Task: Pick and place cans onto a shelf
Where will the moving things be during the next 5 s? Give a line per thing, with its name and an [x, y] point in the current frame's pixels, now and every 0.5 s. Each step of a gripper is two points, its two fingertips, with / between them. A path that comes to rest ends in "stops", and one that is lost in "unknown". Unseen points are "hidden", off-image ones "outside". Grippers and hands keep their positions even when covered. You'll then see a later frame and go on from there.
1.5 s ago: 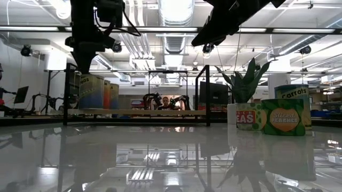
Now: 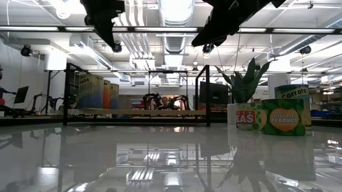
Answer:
carrots can: [293, 107] [293, 107] [293, 107] [293, 107] [293, 107] [293, 107] [293, 107] [293, 107] [293, 107] [268, 96] [226, 79]
robot's left gripper: [113, 49]/[113, 49] [103, 77]/[103, 77] [105, 83]/[105, 83] [106, 82]/[106, 82] [120, 60]/[120, 60] [136, 3]/[136, 3] [136, 1]/[136, 1] [136, 1]/[136, 1] [136, 1]/[136, 1] [136, 0]/[136, 0] outside
robot's right gripper: [194, 41]/[194, 42] [193, 41]/[193, 41] [193, 42]/[193, 42] [193, 42]/[193, 42] [199, 49]/[199, 49] [247, 60]/[247, 60] [293, 69]/[293, 69] [290, 84]/[290, 82] [292, 88]/[292, 88] [279, 70]/[279, 70] [256, 45]/[256, 45]

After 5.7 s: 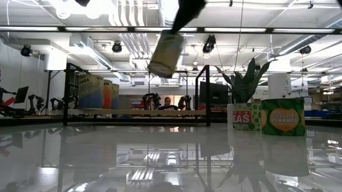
carrots can: [166, 54] [141, 79] [136, 87] [137, 90] stops
robot's right gripper: [173, 34]/[173, 34] [142, 64]/[142, 64] [140, 72]/[140, 72] [139, 76]/[139, 76] [138, 80]/[138, 80] [138, 76]/[138, 76] [138, 76]/[138, 76] [138, 76]/[138, 75] [146, 60]/[147, 59] [154, 82]/[154, 82] [149, 82]/[149, 82]

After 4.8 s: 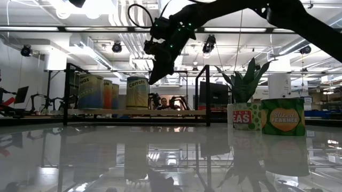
robot's right gripper: [151, 83]/[151, 83] [149, 82]/[149, 82] [149, 81]/[149, 82] [165, 31]/[165, 31] [280, 15]/[280, 16] outside outside outside outside outside outside

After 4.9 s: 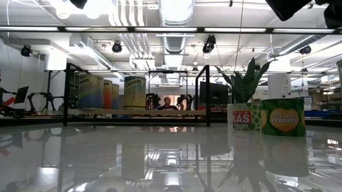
blue and yellow cherries can: [341, 97] [340, 99] [334, 99] [327, 99] [325, 99] [324, 99] [314, 100] [307, 98] [293, 89] [241, 72] [188, 55]
robot's right gripper: outside outside [299, 26]/[299, 26] [297, 28]/[295, 31] [326, 33]/[307, 42] [334, 49]/[311, 56] [315, 74]/[314, 75] [307, 52]/[307, 52] [298, 39]/[298, 39] [268, 14]/[268, 14] [191, 22]/[191, 22]

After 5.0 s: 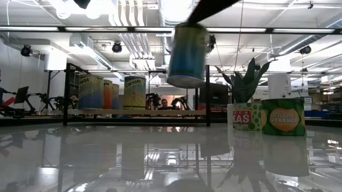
blue and yellow cherries can: [188, 55] [170, 77] [168, 95] [167, 101] [171, 101] [171, 101] [171, 101] [192, 102] [196, 102] stops
robot's left gripper: outside outside outside outside outside outside outside outside outside outside [155, 13]/[155, 13]
robot's right gripper: [191, 22]/[191, 22] [169, 58]/[169, 58] [161, 71]/[161, 71] [168, 87]/[168, 87] [168, 89]/[168, 89] [164, 70]/[164, 70] [168, 88]/[168, 88] [171, 98]/[171, 98] [171, 75]/[171, 75] [178, 39]/[178, 39] [206, 3]/[206, 3]

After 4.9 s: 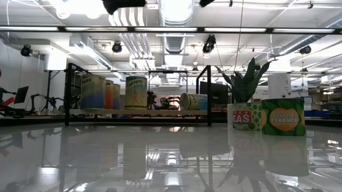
blue and yellow cherries can: [195, 102] [195, 102] [195, 102] [195, 102] [192, 101] [183, 101] [178, 101] [179, 101] [172, 101] [165, 101] [166, 101]
robot's left gripper: [146, 5]/[146, 5] [186, 57]/[186, 57] [194, 81]/[194, 81] [192, 87]/[192, 87] [185, 97]/[185, 97] [179, 90]/[179, 90] [173, 90]/[173, 90] [179, 89]/[179, 89] [178, 93]/[178, 93] [171, 86]/[171, 86] [165, 94]/[165, 94]
robot's right gripper: [200, 8]/[200, 8] outside [230, 2]/[230, 2] [230, 5]/[230, 5] [231, 6]/[231, 6] [232, 9]/[232, 9] [234, 16]/[234, 16] [234, 16]/[234, 16] [234, 17]/[234, 17] [235, 19]/[235, 19] [236, 21]/[236, 21]

